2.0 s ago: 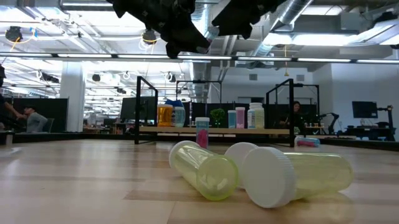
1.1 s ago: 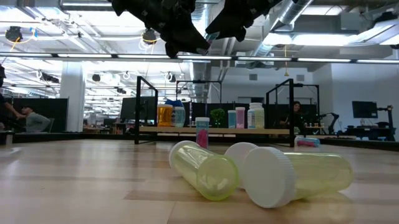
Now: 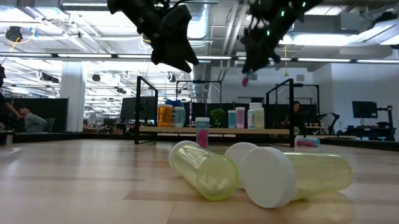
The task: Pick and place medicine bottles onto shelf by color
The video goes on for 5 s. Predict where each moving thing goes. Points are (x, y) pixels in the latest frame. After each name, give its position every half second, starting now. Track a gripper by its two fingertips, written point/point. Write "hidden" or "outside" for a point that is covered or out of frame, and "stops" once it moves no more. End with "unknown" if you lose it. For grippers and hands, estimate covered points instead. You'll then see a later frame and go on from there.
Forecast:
blue bottle with pink pills: (246, 78) (245, 100) (243, 108) hidden hidden hidden hidden hidden hidden hidden hidden
robot's left gripper: (191, 72)/(197, 65) (186, 76)/(192, 69) (181, 79)/(187, 73) stops
robot's right gripper: (242, 74)/(247, 76) (239, 97)/(244, 98) (238, 106)/(242, 106) (239, 108)/(240, 107) (236, 109)/(237, 108) (237, 115)/(238, 115) (237, 117)/(237, 116) (237, 118)/(238, 117) (238, 117)/(238, 116) (241, 95)/(242, 97) (259, 61)/(260, 68)

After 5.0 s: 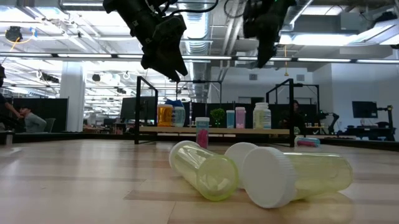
blue bottle with pink pills: (202, 134) (202, 134) (202, 134) (202, 134) (201, 134) (201, 134) (200, 134) (200, 134) (200, 133) (201, 131) (206, 97)
robot's left gripper: (179, 81)/(185, 75) (181, 80)/(186, 74) (158, 88)/(161, 82) (110, 90)/(111, 89) (105, 88)/(107, 86) (105, 88)/(108, 86) (106, 88)/(108, 86) (106, 88)/(108, 86) (106, 88)/(109, 86) (107, 88)/(109, 86) (111, 87)/(115, 85)
robot's right gripper: (259, 61)/(260, 68) (281, 42)/(280, 55) (241, 57)/(237, 69) (205, 107)/(204, 109) (199, 112)/(198, 115) (199, 114)/(198, 117) (195, 130)/(196, 132) (197, 134)/(197, 135) (199, 133)/(199, 134) (200, 130)/(200, 131) (205, 87)/(206, 89)

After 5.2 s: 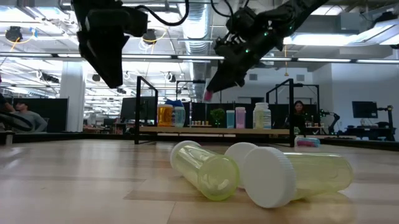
blue bottle with pink pills: (210, 90) (209, 97) (197, 105) (198, 110) (200, 115) (201, 118) stops
robot's left gripper: (114, 88)/(119, 87) (123, 91)/(128, 90) (121, 91)/(126, 91) (119, 92)/(124, 92) (120, 92)/(125, 92) (120, 92)/(125, 92) (120, 92)/(125, 92) (123, 92)/(129, 92) (139, 93)/(144, 91) (145, 89)/(148, 83) (127, 85)/(123, 76)
robot's right gripper: (206, 90)/(209, 92) (206, 96)/(210, 98) (193, 104)/(197, 105) (192, 115)/(197, 116) (196, 119)/(200, 119) (197, 120)/(202, 119) (196, 113)/(203, 113) (217, 80)/(222, 82) (267, 39)/(270, 45) (304, 29)/(303, 40) (295, 43)/(284, 55)

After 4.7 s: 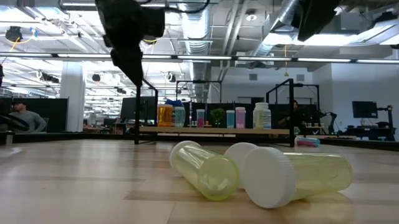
robot's left gripper: (140, 86)/(140, 79) (119, 82)/(115, 73) (90, 69)/(83, 55) (74, 61)/(66, 42) (73, 59)/(64, 39) (72, 59)/(63, 39) (73, 58)/(64, 38) (107, 35)/(98, 6) outside outside outside
robot's right gripper: (307, 31)/(301, 43) (292, 44)/(276, 58) (368, 5)/(290, 64) (341, 126)/(282, 126) (353, 150)/(298, 143) (344, 177)/(302, 168) (340, 200)/(305, 188) (316, 45)/(293, 61) outside outside outside/(230, 5)

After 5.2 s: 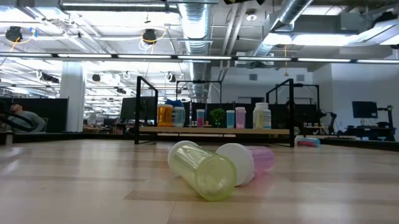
yellow bottle with white cap: hidden hidden hidden (212, 30) (208, 67) (207, 91) (194, 108) (185, 110) (180, 114) stops
robot's left gripper: outside outside outside (204, 24)/(207, 20) (204, 63)/(207, 59) (204, 88)/(207, 86) (192, 103)/(195, 102) (181, 105)/(184, 105) (178, 108)/(180, 108) stops
robot's right gripper: outside/(227, 0) outside outside (301, 34)/(293, 38) outside/(276, 8) (295, 31)/(291, 38) (291, 52)/(288, 56) (282, 70)/(283, 73) (284, 74)/(285, 76) stops

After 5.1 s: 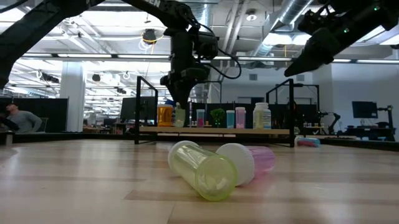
robot's left gripper: (179, 108)/(182, 108) (182, 108)/(185, 108) (182, 108)/(185, 108) (177, 115)/(180, 115) (178, 110)/(184, 110) (183, 78)/(188, 77) (182, 76)/(187, 76) (160, 123)/(144, 128) (189, 121)/(149, 131) (210, 141)/(157, 155) (215, 156)/(163, 171)

